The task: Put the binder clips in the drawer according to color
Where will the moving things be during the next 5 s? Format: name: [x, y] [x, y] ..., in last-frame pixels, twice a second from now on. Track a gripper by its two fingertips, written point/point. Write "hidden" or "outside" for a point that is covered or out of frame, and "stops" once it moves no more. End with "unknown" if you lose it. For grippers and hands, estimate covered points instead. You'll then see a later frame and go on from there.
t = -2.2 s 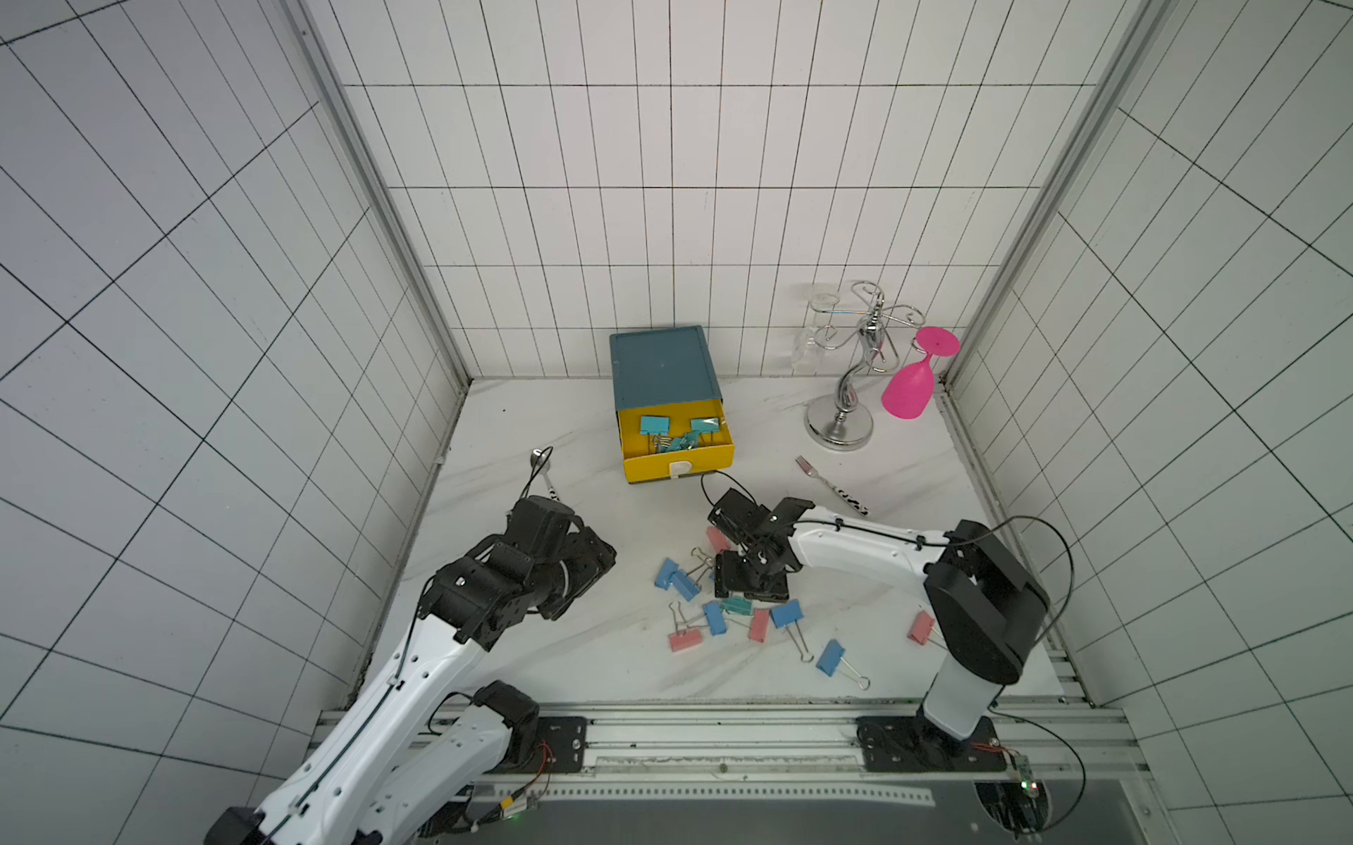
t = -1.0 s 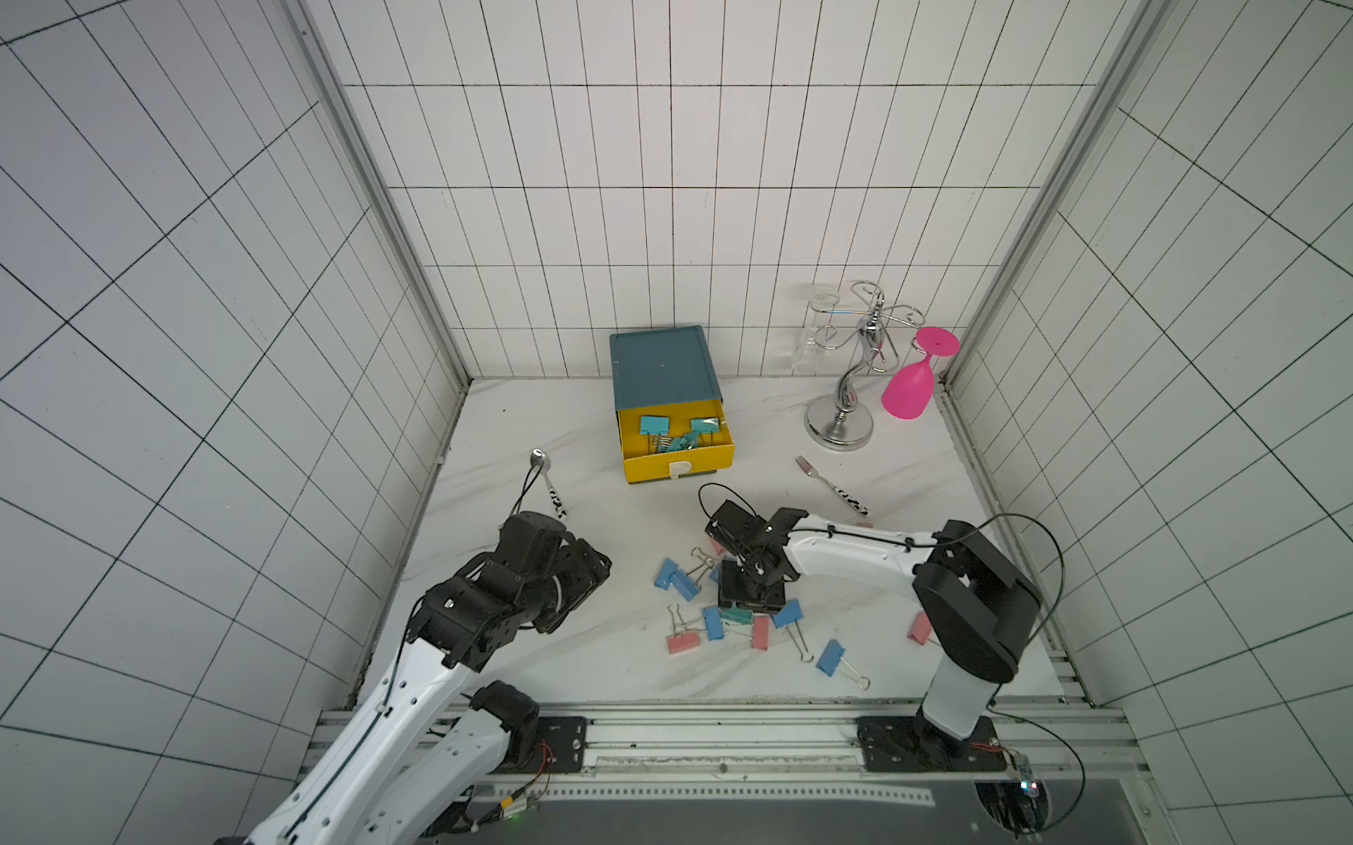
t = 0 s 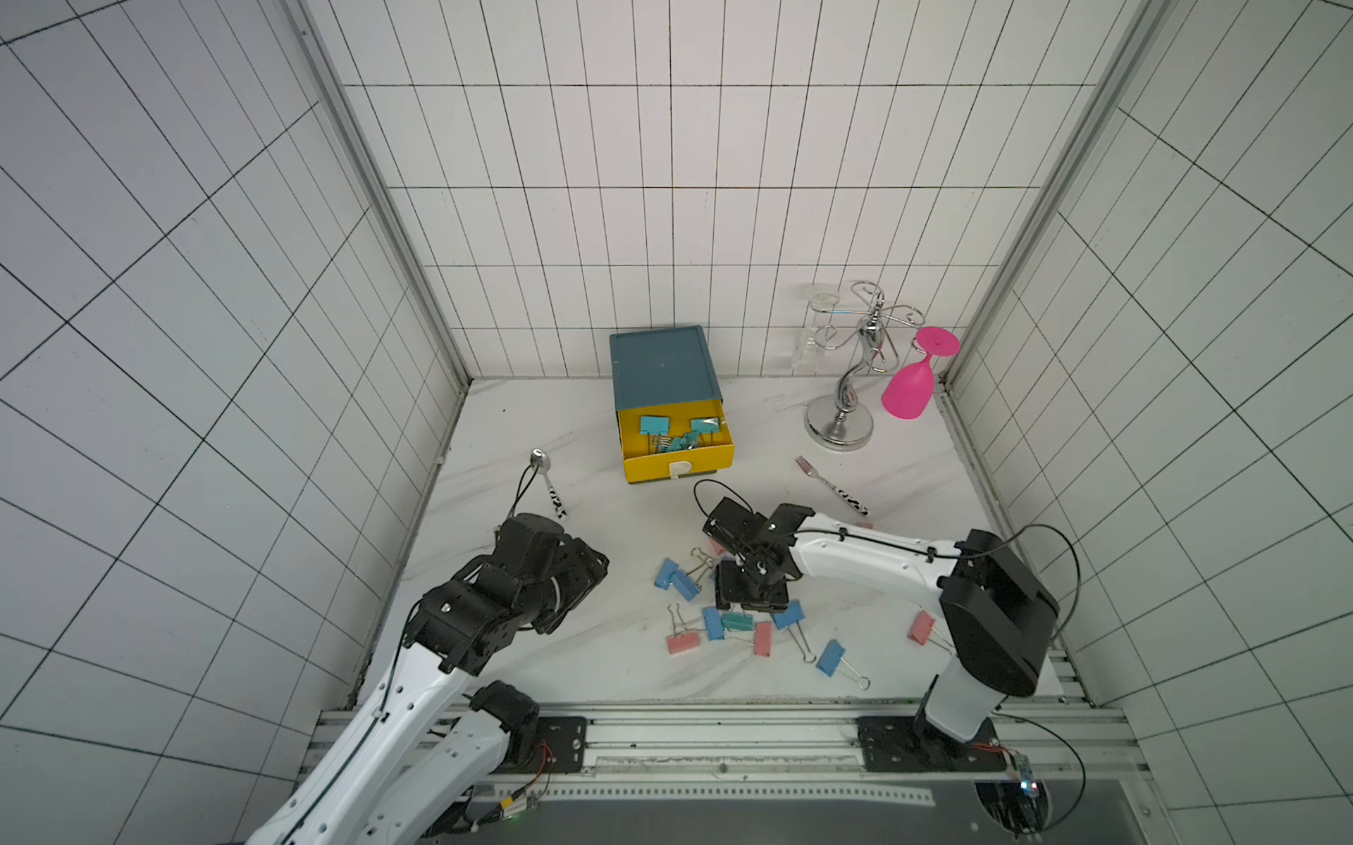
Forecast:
teal binder clip: [738, 619] [738, 621] [740, 619] [764, 611] [773, 593] [786, 588] [800, 585] [797, 583] [800, 576] [797, 516] [735, 427]
robot's left gripper: [574, 594]/[606, 561] [573, 599]/[605, 565] [573, 599]/[604, 565] [574, 600]/[605, 566] [576, 598]/[608, 565] [582, 594]/[614, 560] [590, 586]/[621, 553] [590, 583]/[621, 551] [589, 583]/[620, 550] [588, 541]/[620, 508] [586, 502]/[617, 470]
robot's right gripper: [720, 608]/[755, 610] [719, 622]/[754, 622] [722, 621]/[753, 622] [739, 610]/[777, 613] [751, 590]/[792, 596] [772, 587]/[807, 592] [790, 586]/[816, 589] [785, 578]/[804, 579] [793, 581]/[807, 582] [797, 505]/[810, 506] [732, 397]/[744, 399]

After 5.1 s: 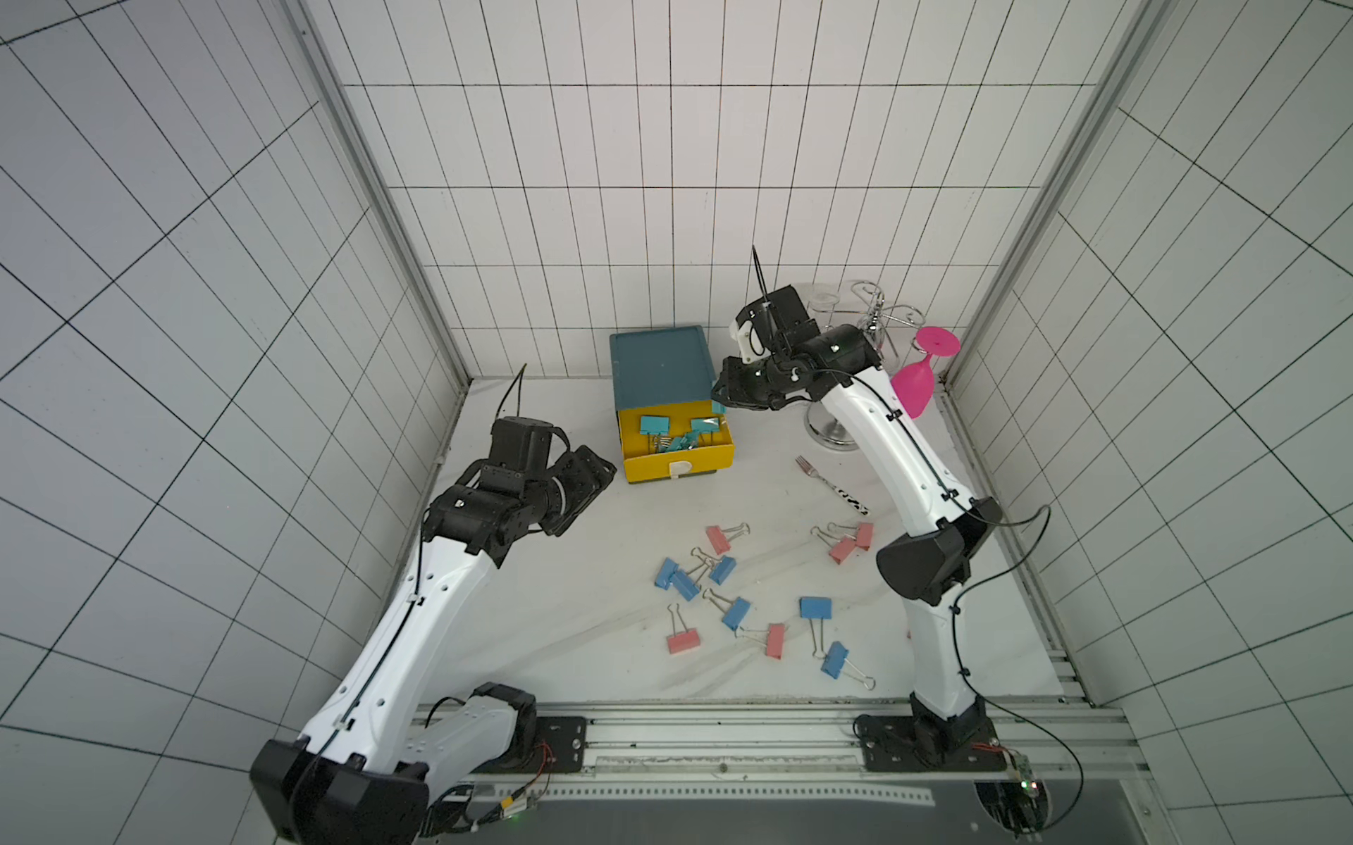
teal binder clip: [719, 403] [710, 417] [701, 430] [696, 433] [679, 433] [674, 433] [676, 434] [676, 435] [676, 428] hidden hidden
yellow drawer: [674, 437] [674, 437] [674, 437] [674, 437] [674, 437] [674, 437] [674, 437] [674, 437] [673, 430] [670, 412] [668, 400]
robot's left gripper: [583, 501]/[613, 469] [573, 500]/[602, 467] [573, 500]/[601, 467] [572, 505]/[600, 472] [570, 509]/[599, 476] [562, 511]/[591, 478] [580, 500]/[603, 472] [623, 501]/[623, 500] [637, 478]/[637, 477] [629, 448]/[630, 448] [629, 429]/[629, 428]
robot's right gripper: [713, 395]/[725, 396] [678, 401]/[704, 406] [688, 426]/[710, 430] [697, 446]/[698, 446] [688, 444]/[688, 444] [668, 420]/[668, 420] [703, 418]/[704, 419] [747, 469]/[748, 470] [729, 453]/[729, 454] [719, 430]/[720, 430] [716, 407]/[716, 407]

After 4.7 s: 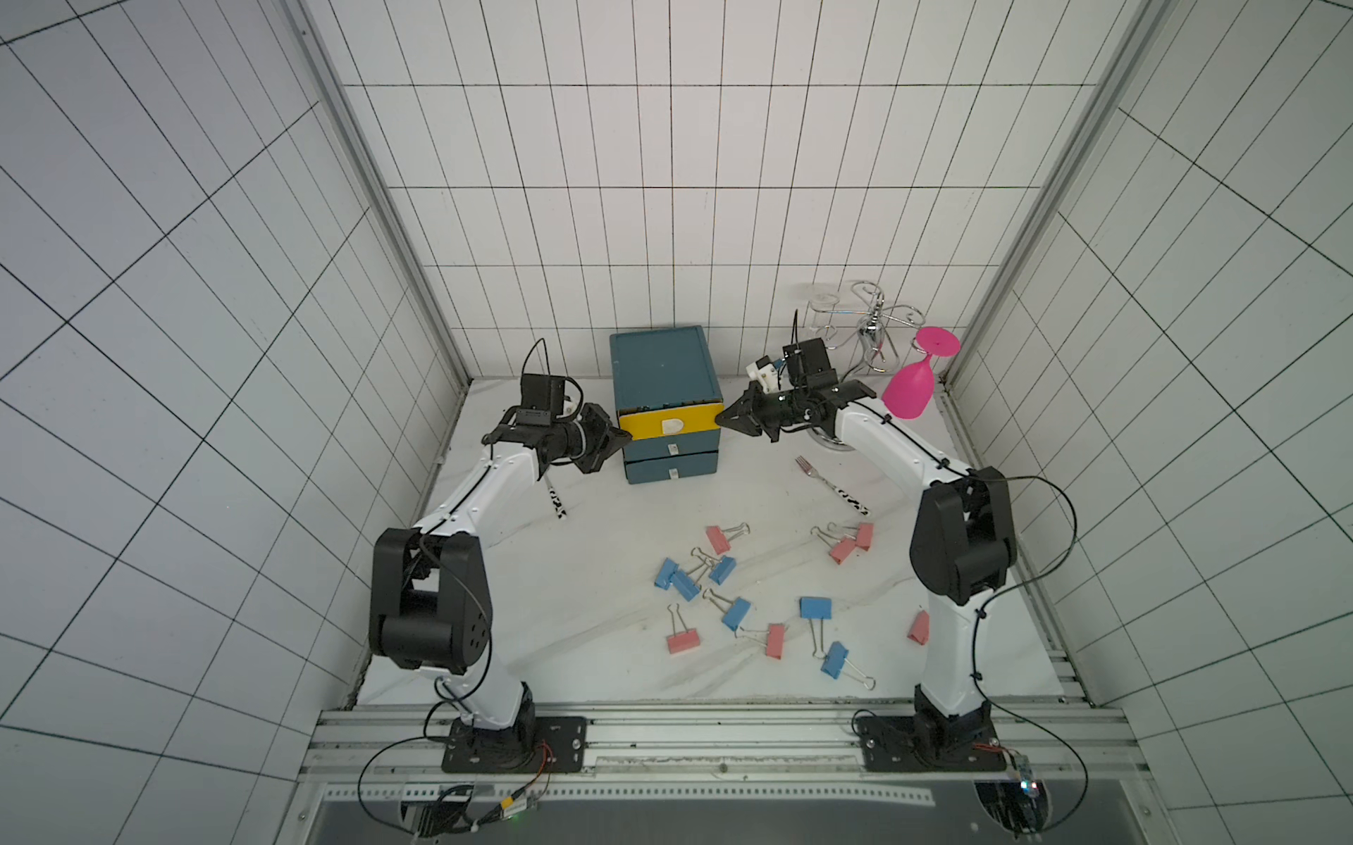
robot's left gripper: [630, 436]/[630, 436] [628, 429]/[628, 428] [596, 478]/[607, 459] [573, 548]/[584, 523] stops
robot's right gripper: [718, 418]/[718, 418] [717, 409]/[718, 411] [706, 458]/[717, 470] [675, 454]/[683, 468] [673, 438]/[677, 451] [671, 431]/[674, 442] [673, 427]/[675, 438] [674, 425]/[676, 439] [676, 431]/[678, 445] [674, 427]/[675, 438] [677, 427]/[678, 433]

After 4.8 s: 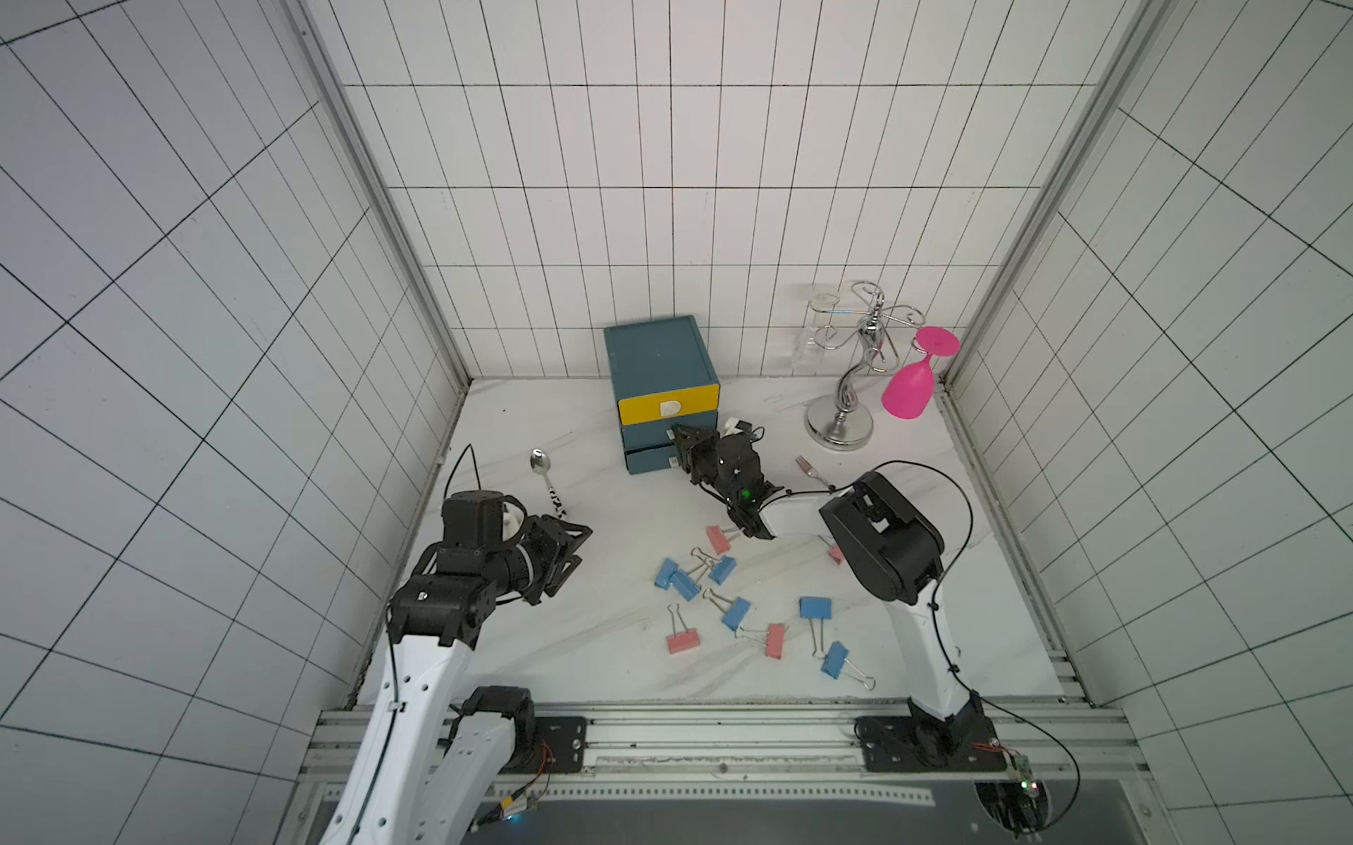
dark blue drawer: [666, 416] [666, 415] [668, 427] [671, 443] stops
robot's left gripper: [579, 556]/[590, 530] [578, 556]/[589, 531] [577, 559]/[587, 533] [575, 570]/[584, 545] [574, 580]/[583, 554] [574, 579]/[585, 553] [596, 593]/[616, 572] [601, 594]/[621, 572] [600, 593]/[620, 570] stops
robot's right gripper: [677, 424]/[678, 432] [675, 427]/[675, 428] [677, 448]/[677, 449] [679, 470]/[679, 471] [681, 479]/[682, 486] [695, 490]/[701, 511] [727, 537]/[754, 545] [735, 620]/[769, 610] [733, 641]/[765, 616] [730, 626]/[760, 602] [726, 622]/[750, 602]

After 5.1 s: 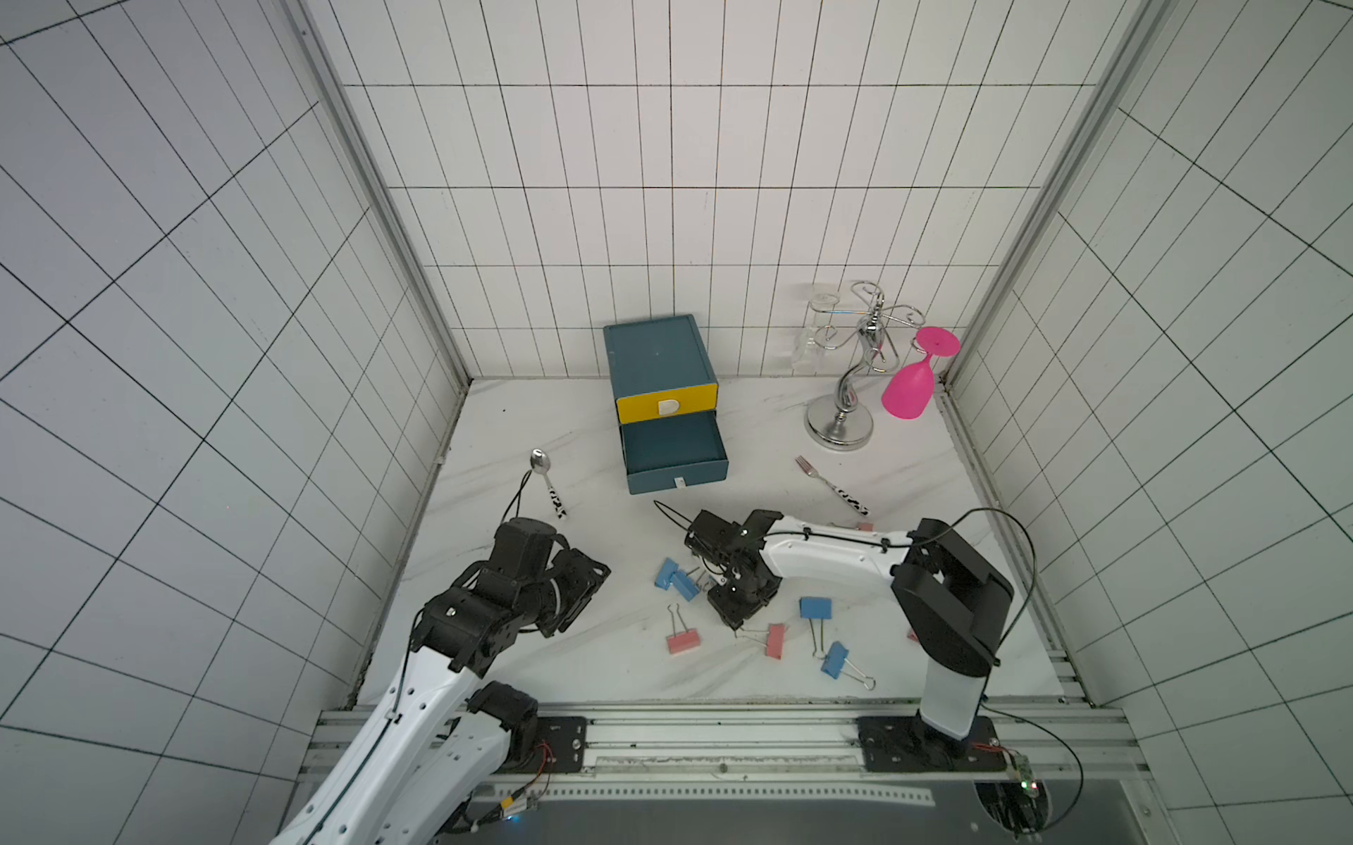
robot's left gripper: [589, 595]/[608, 570] [588, 575]/[606, 549] [609, 518]/[625, 494] [602, 505]/[614, 480] [602, 523]/[616, 498] [607, 538]/[621, 514] [595, 544]/[610, 520] stops
robot's right gripper: [728, 621]/[748, 603] [734, 589]/[757, 573] [706, 453]/[731, 447] [695, 443]/[726, 437] [736, 482]/[769, 474] [730, 582]/[761, 569] [713, 569]/[741, 553] [707, 574]/[733, 556] [705, 589]/[729, 570] [716, 589]/[736, 574] [745, 592]/[767, 577]

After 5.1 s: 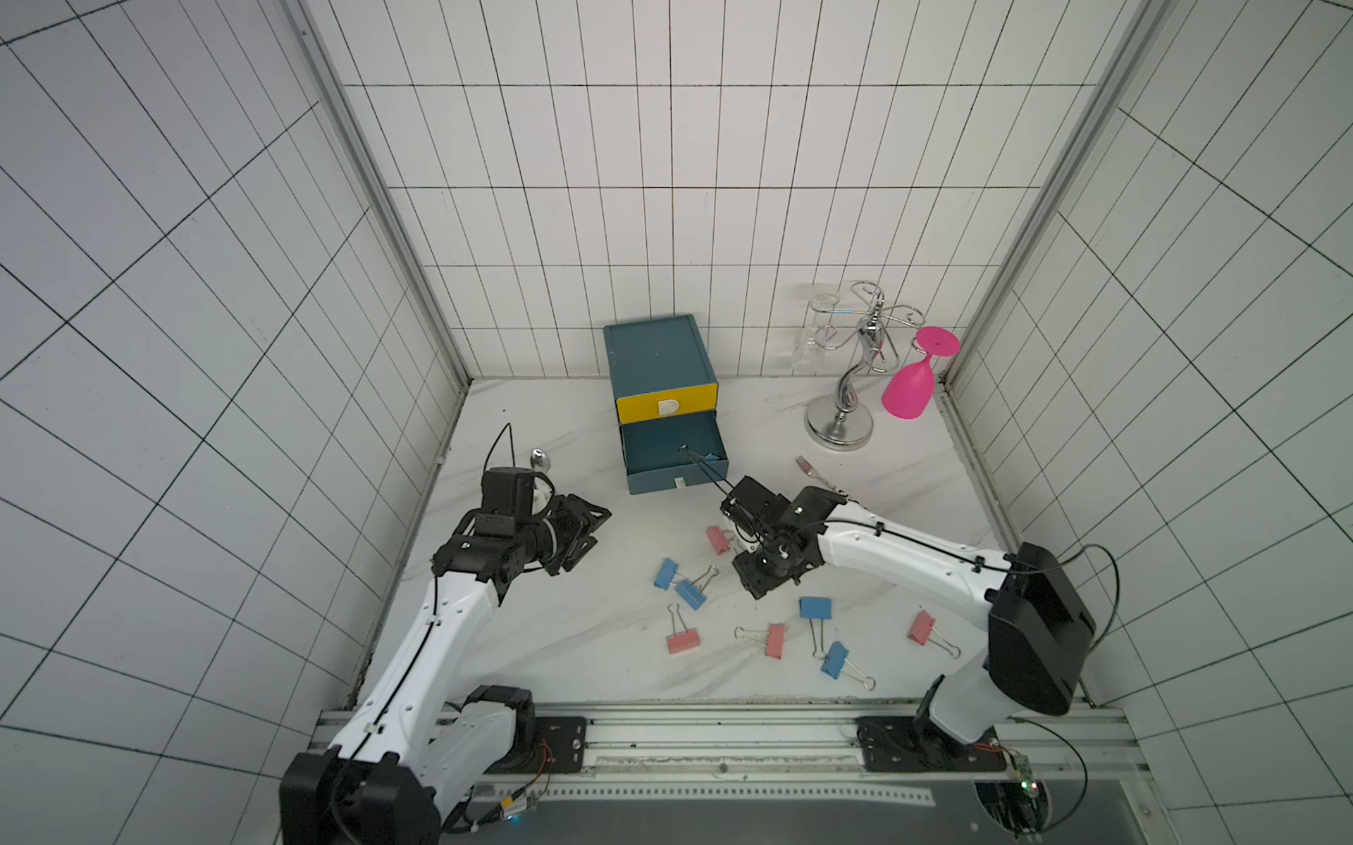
blue binder clip: [814, 611] [814, 611] [814, 611] [814, 611] [814, 611] [814, 611] [811, 606] [805, 596] [758, 492] [711, 436] [696, 444]
robot's left gripper: [595, 538]/[609, 513] [604, 514]/[617, 490] [602, 523]/[615, 498] [600, 524]/[614, 500] [615, 539]/[633, 518] [617, 544]/[637, 525] [617, 546]/[637, 526] [617, 546]/[637, 527] [615, 540]/[634, 521] stops
robot's right gripper: [746, 585]/[769, 570] [690, 470]/[715, 459] [663, 445]/[693, 432] [689, 463]/[721, 450] [763, 542]/[801, 534] [798, 599]/[840, 597] [790, 605]/[830, 604] [795, 602]/[823, 602] [743, 481]/[770, 482] [697, 406]/[722, 415] [694, 411]/[723, 422]

